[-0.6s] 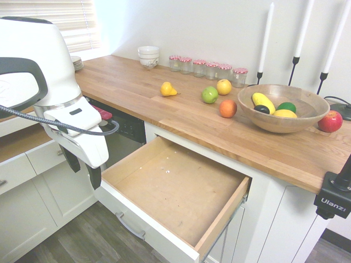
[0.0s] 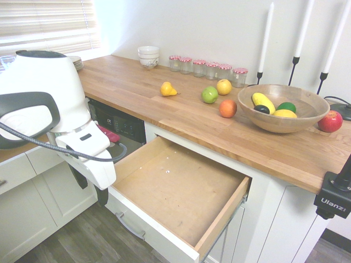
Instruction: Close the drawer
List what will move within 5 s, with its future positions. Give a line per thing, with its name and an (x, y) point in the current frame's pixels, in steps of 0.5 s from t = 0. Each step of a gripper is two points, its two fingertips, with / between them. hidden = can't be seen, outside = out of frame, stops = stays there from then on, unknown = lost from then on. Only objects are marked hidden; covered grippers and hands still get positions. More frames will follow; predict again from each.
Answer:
white wooden drawer: (169, 197) (169, 197) (169, 197) (169, 197) (169, 197) (170, 197) (171, 196) (173, 194) (182, 186) (192, 178) (201, 171)
gripper: (113, 209)/(94, 195) (131, 249)/(112, 234) outside/(120, 253) outside/(126, 250) (146, 262)/(130, 249) (142, 258)/(133, 251) (140, 254)/(139, 253) (145, 244)/(145, 244) (149, 229)/(149, 229) (162, 210)/(162, 210) (176, 196)/(176, 196)

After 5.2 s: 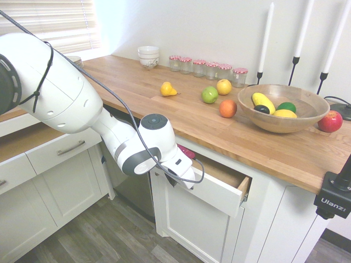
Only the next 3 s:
white wooden drawer: (204, 168) (208, 164) (210, 163) (211, 162) (212, 161) stops
gripper: (184, 192)/(184, 192) (190, 186)/(190, 186) (191, 181)/(191, 181) (191, 181)/(191, 181) (191, 175)/(191, 175) (194, 172)/(194, 172) (183, 189)/(183, 189)

